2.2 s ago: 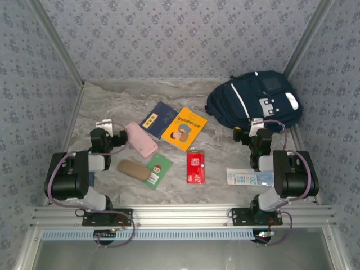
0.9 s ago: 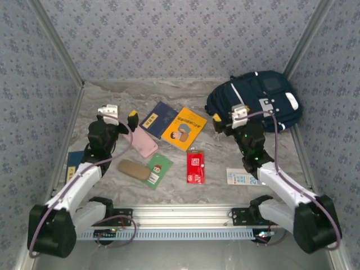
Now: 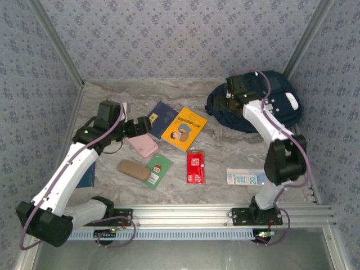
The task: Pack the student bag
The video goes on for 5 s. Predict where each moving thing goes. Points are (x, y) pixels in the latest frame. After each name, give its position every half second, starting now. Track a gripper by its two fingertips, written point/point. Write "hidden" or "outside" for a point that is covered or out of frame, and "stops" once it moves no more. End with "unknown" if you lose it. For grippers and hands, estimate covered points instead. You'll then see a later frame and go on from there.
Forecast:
navy backpack: (254, 101) (254, 101) (254, 101) (246, 102) (226, 104) (224, 114) (225, 125) stops
robot's left gripper: (130, 129)/(148, 124) (134, 131)/(152, 128) (138, 132)/(156, 130) (139, 132)/(156, 130) (138, 131)/(155, 129) (137, 130)/(154, 129) (136, 130)/(153, 128) (133, 130)/(150, 127) stops
robot's right gripper: (219, 104)/(234, 106) (217, 105)/(231, 107) (223, 105)/(226, 105) (221, 105)/(222, 105) (203, 99)/(203, 98) (193, 127)/(193, 126) (208, 153)/(218, 146) (202, 108)/(213, 110) (199, 116)/(210, 118) (193, 116)/(203, 117) (199, 122)/(200, 122)

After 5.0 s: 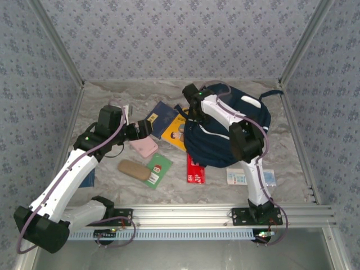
navy backpack: (226, 125) (219, 122) (197, 116) (193, 114) (194, 112) (195, 113) (195, 114) (195, 115) stops
red stationery packet: (196, 166) (196, 166) (211, 164) (215, 163) stops
robot's left gripper: (133, 130)/(149, 126) (132, 129)/(148, 125) (134, 129)/(150, 126) (157, 137)/(170, 142) (164, 135)/(173, 144) (165, 134)/(172, 143) (167, 131)/(174, 140) (167, 130)/(174, 138) (169, 129)/(175, 135) (172, 131)/(172, 131) (174, 135)/(174, 135)
robot's right gripper: (199, 122)/(200, 122) (199, 113)/(200, 113) (192, 117)/(192, 117) (192, 115)/(193, 115) (193, 111)/(194, 111) (197, 112)/(197, 112) (196, 114)/(196, 114) (195, 118)/(195, 118) (194, 118)/(194, 118) (191, 119)/(191, 119) (190, 114)/(190, 114)

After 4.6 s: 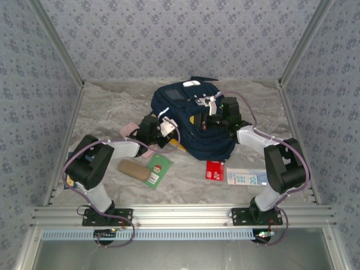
navy backpack: (195, 118) (193, 117) (193, 118) (192, 119) (190, 123) (189, 124) (190, 123) (192, 120) (194, 117) stops
red stationery packet: (215, 163) (215, 164) (215, 164) (215, 164) (215, 164) (215, 164) (216, 162) (218, 160) (220, 158) stops
robot's left gripper: (172, 132)/(172, 132) (173, 134)/(173, 134) (164, 136)/(168, 142) (163, 136)/(169, 142) (163, 138)/(169, 145) (164, 139)/(168, 143) (167, 142)/(168, 143) (168, 144)/(169, 145) (164, 137)/(172, 144) (164, 136)/(174, 138) (165, 138)/(174, 139)
robot's right gripper: (190, 119)/(191, 118) (190, 114)/(190, 114) (196, 112)/(196, 112) (193, 120)/(194, 120) (189, 128)/(190, 127) (187, 130)/(188, 129) (187, 128)/(187, 128) (188, 128)/(188, 128) (194, 120)/(194, 120) (193, 115)/(193, 115) (193, 114)/(193, 114)

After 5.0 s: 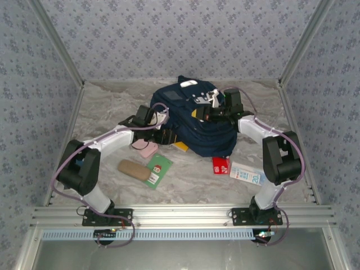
robot's left gripper: (165, 138)/(174, 139) (168, 137)/(175, 139) (172, 137)/(173, 138) (173, 137)/(174, 138) (176, 140)/(176, 140) (176, 143)/(177, 144) (186, 152)/(187, 153) (176, 138)/(181, 139) (168, 142)/(175, 142) (173, 139)/(180, 140) (174, 139)/(181, 140)

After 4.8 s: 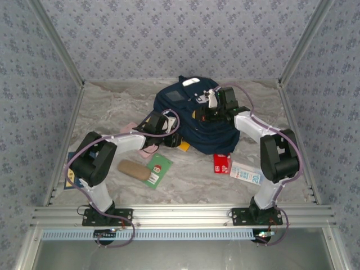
robot's left gripper: (173, 139)/(180, 141) (177, 137)/(180, 138) (178, 137)/(178, 137) (177, 137)/(177, 137) (178, 139)/(178, 139) (183, 143)/(183, 143) (190, 147)/(191, 147) (202, 150)/(204, 151) (205, 152)/(206, 152) (204, 155)/(204, 155) (203, 156)/(203, 156)
robot's right gripper: (194, 115)/(194, 115) (193, 115)/(194, 115) (194, 115)/(194, 115) (194, 115)/(194, 115) (194, 116)/(194, 116) (194, 116)/(194, 116) (194, 116)/(194, 117) (193, 115)/(193, 115) (197, 116)/(202, 119) (225, 122)/(238, 127) (225, 147)/(236, 155)

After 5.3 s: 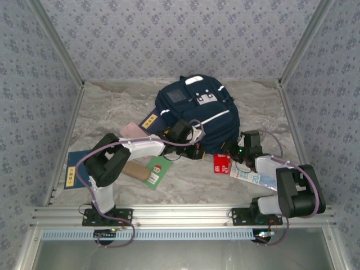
robot's left gripper: (203, 156)/(204, 156) (206, 154)/(207, 154) (215, 148)/(216, 148) (215, 152)/(220, 152) (200, 143)/(208, 147) (173, 134)/(182, 135) (154, 129)/(164, 126) (151, 127)/(161, 124) (150, 127)/(160, 124) (153, 130)/(163, 125) (166, 134)/(173, 127)
robot's right gripper: (222, 147)/(225, 150) (219, 149)/(219, 149) (217, 150)/(218, 151) (228, 146)/(238, 151) (224, 148)/(233, 150) (206, 150)/(213, 150) (183, 146)/(193, 150) (179, 144)/(187, 150) (186, 147)/(187, 148) (185, 145)/(186, 145) (180, 145)/(180, 145)

